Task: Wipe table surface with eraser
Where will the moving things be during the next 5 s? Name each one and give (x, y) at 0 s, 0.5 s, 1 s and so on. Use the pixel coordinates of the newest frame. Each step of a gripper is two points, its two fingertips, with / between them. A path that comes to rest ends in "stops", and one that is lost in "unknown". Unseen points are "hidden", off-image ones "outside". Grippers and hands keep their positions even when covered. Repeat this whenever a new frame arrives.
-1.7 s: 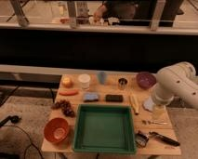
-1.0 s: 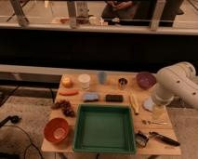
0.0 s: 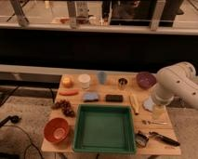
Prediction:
robot's right gripper: (155, 116)/(149, 94) (155, 116)/(149, 94) (155, 116)/(149, 94) (155, 116)/(149, 94) (155, 116)/(149, 94) (150, 116)/(144, 93) (145, 117)/(140, 94) (142, 118)/(136, 95) (139, 119)/(133, 97) (135, 120)/(130, 98) (131, 120)/(126, 99)

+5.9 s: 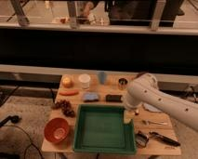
robot's right gripper: (126, 120)/(121, 99) (125, 120)/(121, 99) (123, 118)/(119, 98) (121, 114)/(117, 94) (119, 109)/(115, 90) (117, 106)/(113, 87) (115, 103)/(111, 85) (116, 103)/(112, 85) (116, 104)/(113, 87) (117, 105)/(114, 89) (117, 101)/(116, 95)

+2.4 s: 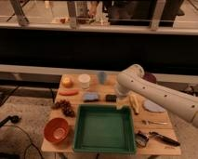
robot's right gripper: (118, 106)/(114, 88) (116, 104)/(112, 86) (115, 101)/(111, 84) (116, 103)/(113, 86) (116, 105)/(114, 88) (117, 103)/(116, 93) (118, 98)/(117, 96) (119, 98)/(119, 96) (121, 98)/(121, 96) stops

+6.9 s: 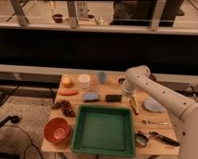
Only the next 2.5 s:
robot's right gripper: (122, 105)/(119, 88) (120, 104)/(117, 87) (119, 103)/(115, 87) (118, 105)/(115, 89) (119, 105)/(115, 90) (117, 101)/(116, 95)

